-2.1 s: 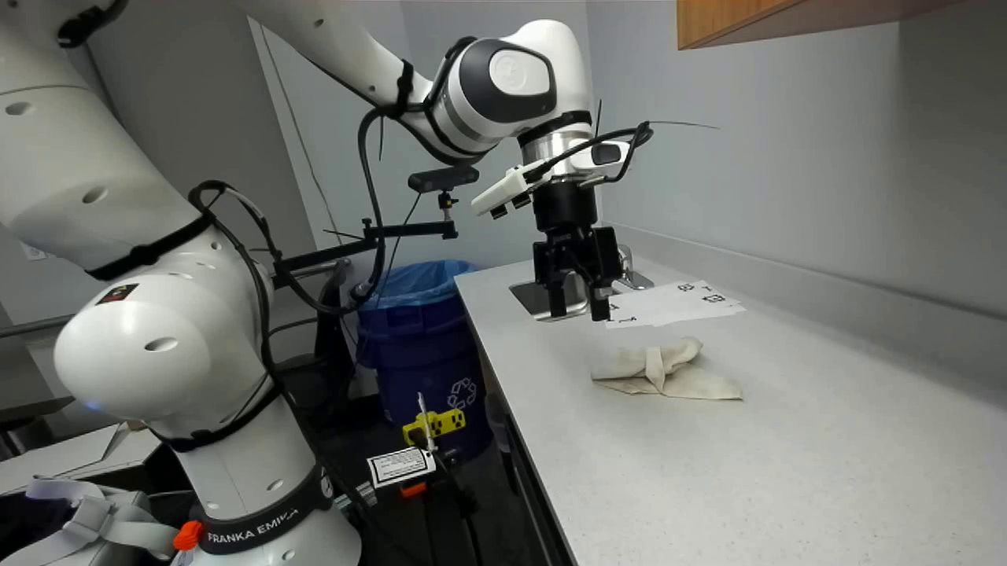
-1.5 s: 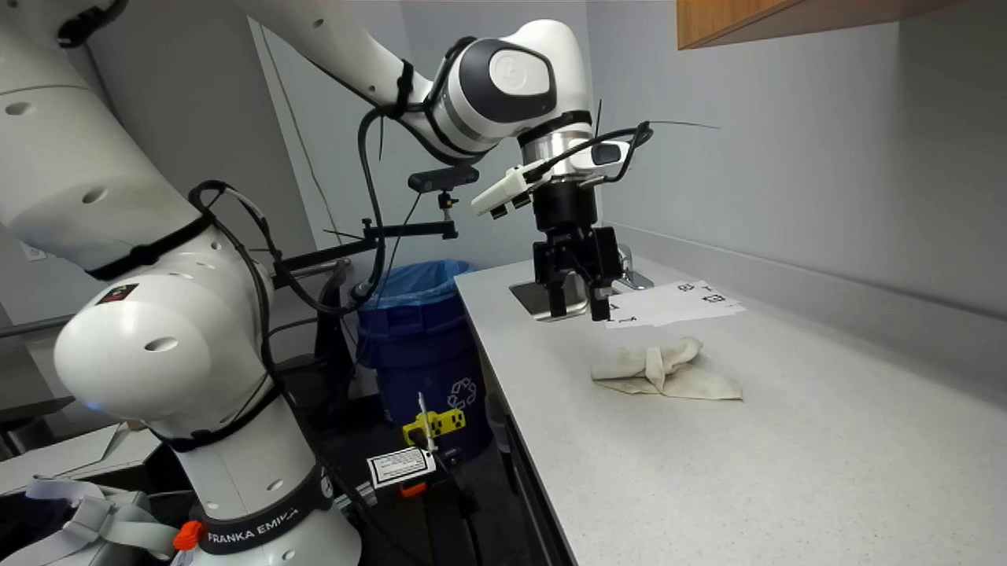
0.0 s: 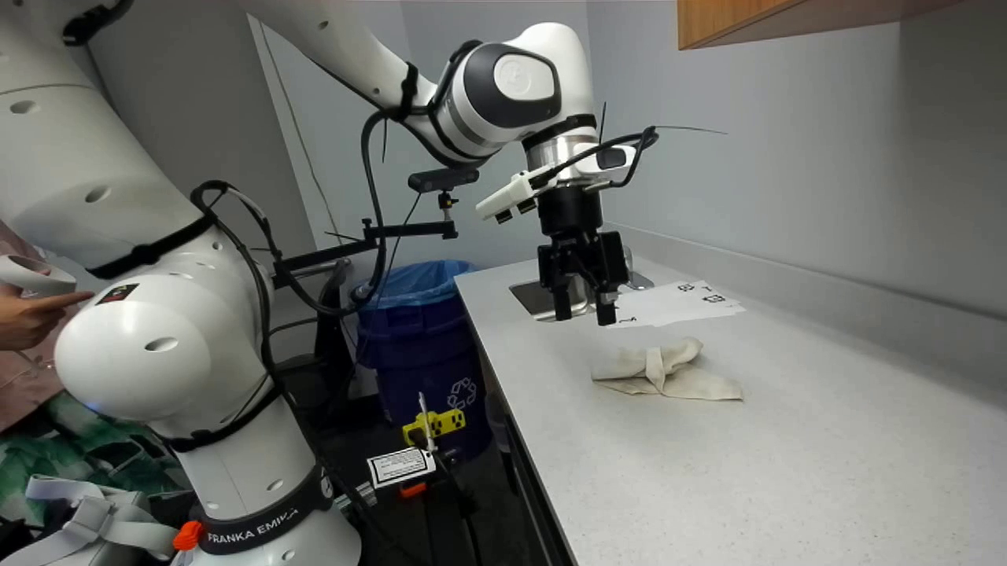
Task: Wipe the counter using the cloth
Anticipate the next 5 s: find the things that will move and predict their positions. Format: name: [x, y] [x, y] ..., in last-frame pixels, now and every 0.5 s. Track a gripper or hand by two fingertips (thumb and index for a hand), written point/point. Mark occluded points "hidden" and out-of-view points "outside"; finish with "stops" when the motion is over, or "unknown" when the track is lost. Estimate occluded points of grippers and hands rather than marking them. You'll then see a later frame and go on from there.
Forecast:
cream cloth: [666, 373] [666, 373] [666, 373] [666, 373] [666, 373] [666, 373] [666, 373] [666, 372] [667, 369] [675, 352] [699, 301]
gripper: [609, 323]/[568, 320] [652, 343]/[605, 336] [664, 313]/[616, 312] [675, 297]/[629, 296] [683, 312]/[638, 307] [685, 338]/[639, 330] [692, 353]/[645, 343] [689, 365]/[644, 353] [680, 358]/[661, 352] [679, 324]/[676, 323] [701, 261]/[698, 261]

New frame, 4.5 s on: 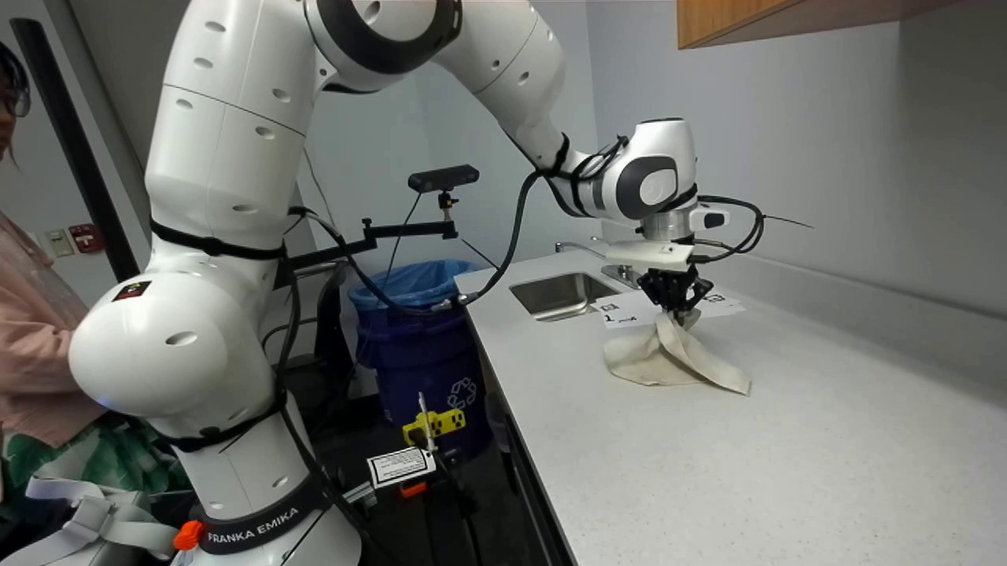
cream cloth: [673, 355] [697, 304] [703, 300] [705, 308] [706, 317] [711, 322] [714, 327] stops
gripper: [679, 327]/[675, 327] [699, 265]/[696, 265] [718, 235]/[715, 235] [711, 265]/[708, 265] [708, 291]/[703, 290] [717, 294]/[686, 289] [724, 274]/[682, 271] [709, 275]/[693, 274] [701, 285]/[701, 285] [712, 308]/[711, 308] [723, 324]/[722, 324]

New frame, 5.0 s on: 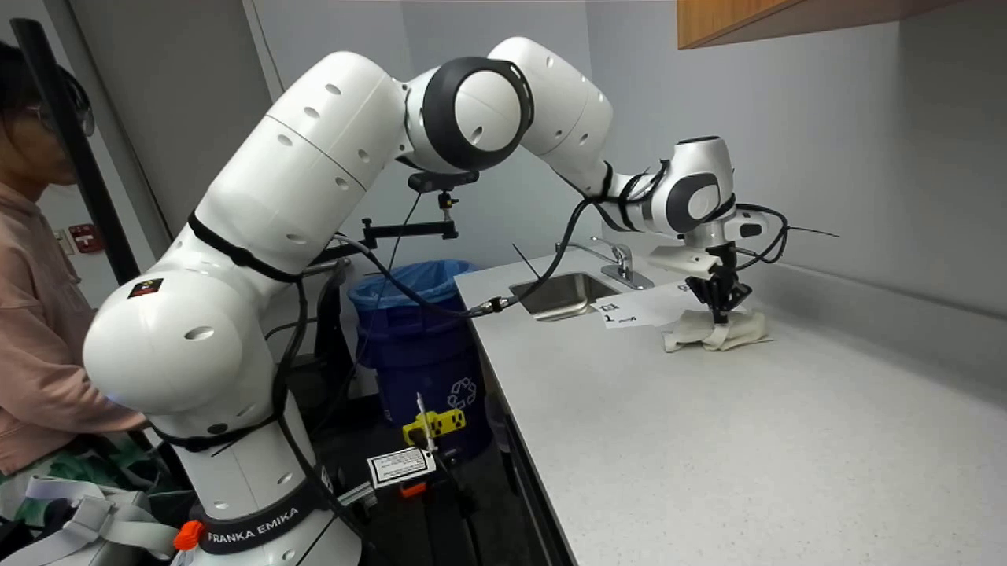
cream cloth: [716, 330] [711, 330] [701, 331] [657, 340] [616, 354] [609, 361] [614, 363] [614, 363] [612, 364] [606, 368] [604, 368]
operator's hand: outside outside [85, 359]/[109, 385] [46, 342]/[77, 364] [31, 330]/[67, 350] outside outside outside [90, 308]/[115, 329] [72, 320]/[99, 343] outside
gripper: [723, 324]/[722, 324] [720, 332]/[720, 332] [706, 335]/[705, 335] [661, 342]/[661, 342] [618, 357]/[618, 356] [601, 363]/[600, 363] [643, 347]/[642, 347] [671, 328]/[671, 328] [656, 335]/[656, 335] [622, 363]/[621, 363] [621, 364]/[621, 364]

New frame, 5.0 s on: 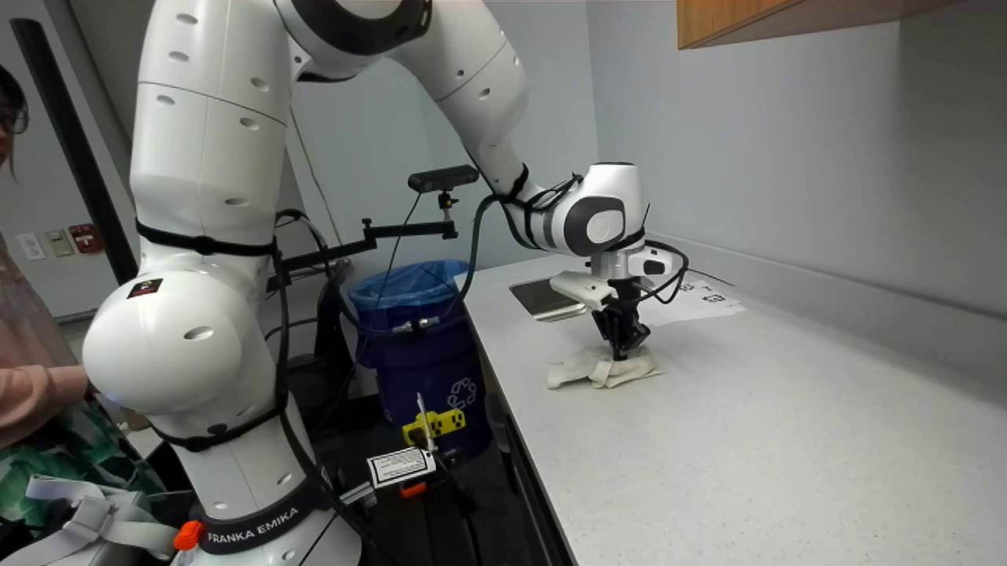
cream cloth: [604, 368] [629, 364] [660, 356] stops
gripper: [621, 364]/[621, 364] [653, 360]/[652, 360] [690, 352]/[689, 352] [733, 330]/[732, 329] [741, 319]/[741, 319] [723, 342]/[722, 342] [711, 350]/[711, 350] [714, 331]/[713, 331] [700, 323]/[700, 323] [682, 339]/[682, 339] [668, 352]/[668, 352]

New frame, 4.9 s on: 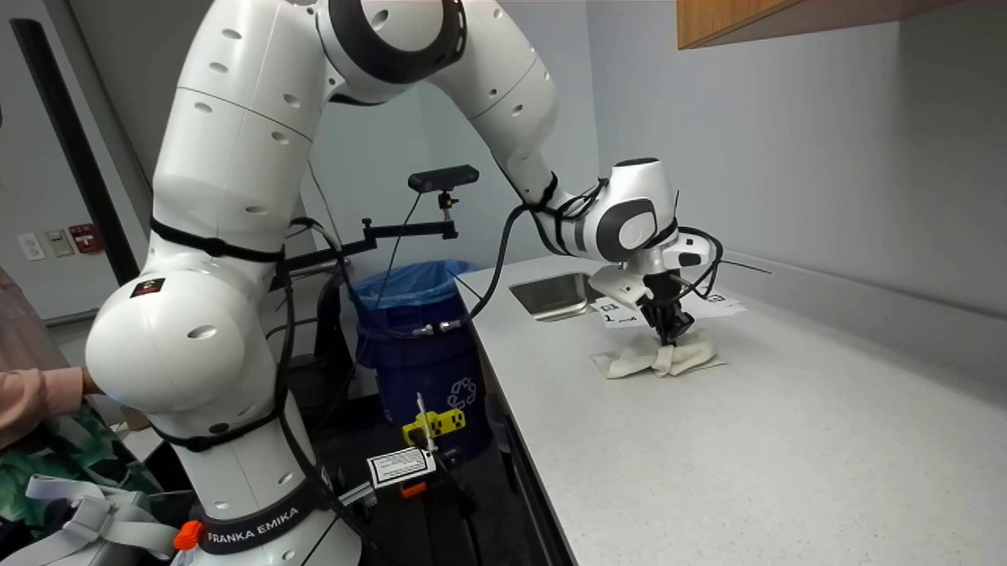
cream cloth: [661, 355] [658, 357] [651, 363] [644, 369] [641, 373] stops
operator's hand: outside [63, 366]/[94, 385] [31, 382]/[57, 400] [3, 395]/[25, 412] outside outside outside [16, 314]/[60, 325] [13, 286]/[59, 302] [12, 258]/[58, 279] [18, 242]/[60, 264]
gripper: [670, 349]/[670, 349] [666, 354]/[666, 354] [660, 361]/[659, 361] [653, 369]/[653, 368] stops

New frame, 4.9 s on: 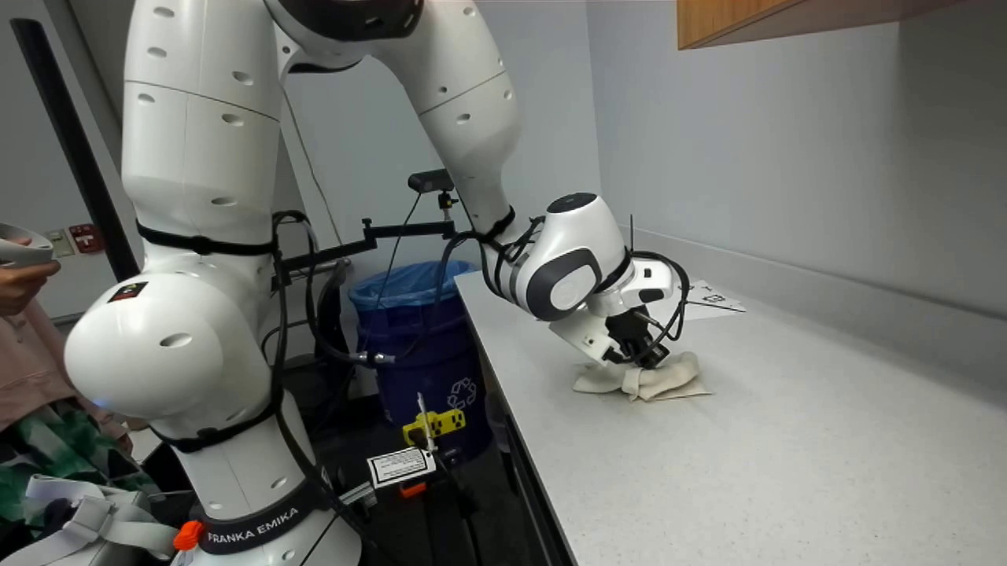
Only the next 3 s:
operator's hand: [19, 242]/[60, 264] [16, 239]/[64, 261] [13, 238]/[56, 254] [9, 239]/[63, 247] [3, 240]/[51, 244] [0, 241]/[39, 244] outside
gripper: [649, 375]/[649, 374] [623, 370]/[623, 370] [627, 336]/[626, 335] [629, 326]/[624, 324] [634, 322]/[603, 314] [630, 320]/[586, 311] [629, 320]/[585, 310]

